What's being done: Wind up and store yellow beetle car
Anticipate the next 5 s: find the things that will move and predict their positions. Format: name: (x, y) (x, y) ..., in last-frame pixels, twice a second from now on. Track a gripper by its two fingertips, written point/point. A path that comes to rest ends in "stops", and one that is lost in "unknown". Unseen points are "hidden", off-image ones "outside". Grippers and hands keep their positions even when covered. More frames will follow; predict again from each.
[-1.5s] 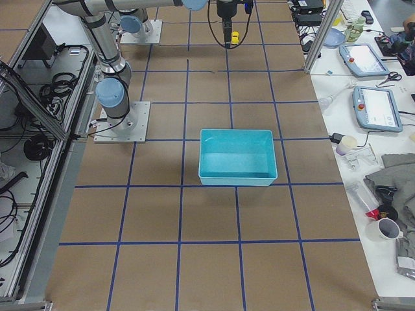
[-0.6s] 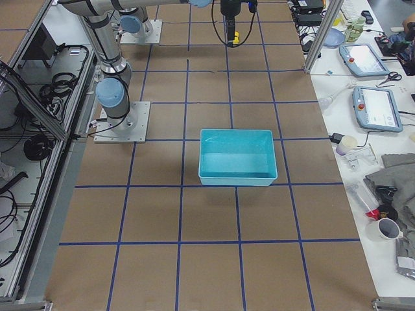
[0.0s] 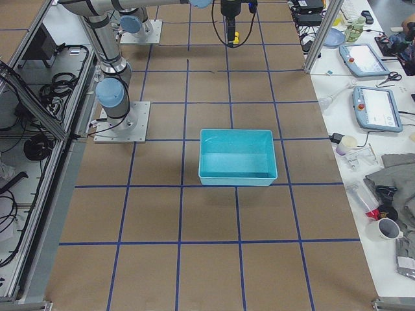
robot's left gripper: outside outside outside outside outside (233, 0)/(226, 7) (241, 12)/(228, 15) (245, 25)/(232, 24) (244, 33)/(232, 32) (243, 36)/(232, 35) (241, 37)/(232, 36)

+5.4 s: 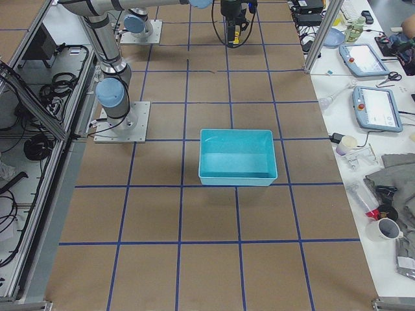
yellow beetle toy car: (235, 38) (235, 32) hidden hidden hidden hidden (240, 117) (242, 122) (243, 126) stops
robot's left gripper: (240, 37)/(233, 36) (239, 33)/(234, 32) (236, 26)/(231, 26) (234, 22)/(229, 22) (236, 21)/(227, 20) (238, 20)/(227, 19) (238, 19)/(227, 19) (238, 16)/(227, 17) (237, 8)/(227, 10) outside/(224, 3) outside
robot's right gripper: (229, 35)/(230, 47) (229, 34)/(230, 47) (229, 34)/(230, 47) (229, 34)/(230, 47) (229, 34)/(230, 47) (229, 34)/(230, 47) (229, 34)/(230, 47) (229, 34)/(230, 47) (230, 34)/(231, 47) (231, 41)/(240, 52) (232, 64)/(248, 72)

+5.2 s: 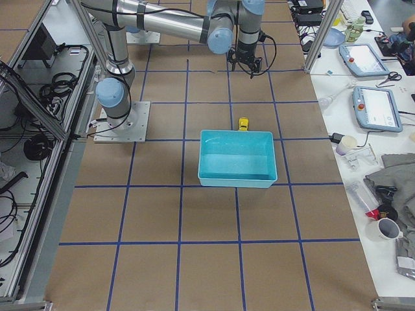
yellow beetle toy car: (243, 126) (243, 126) (243, 126) (243, 126) (243, 122) (243, 118) (243, 124) (243, 130) (240, 143) (237, 157) (235, 161)
robot's right gripper: (235, 75)/(253, 81) (235, 103)/(253, 106) (236, 118)/(254, 120) (235, 123)/(252, 125) (240, 124)/(248, 125) (240, 116)/(248, 116) (242, 108)/(251, 109) (238, 132)/(248, 132) (234, 154)/(243, 154) (231, 158)/(241, 157) (228, 151)/(248, 149)

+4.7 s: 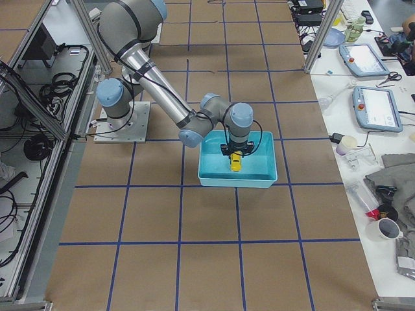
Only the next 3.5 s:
robot's right gripper: (229, 157)/(243, 156) (228, 141)/(248, 141) (226, 100)/(247, 105) (224, 63)/(243, 71) (222, 39)/(236, 47) (226, 38)/(234, 48) (233, 38)/(235, 50) (234, 38)/(236, 50)

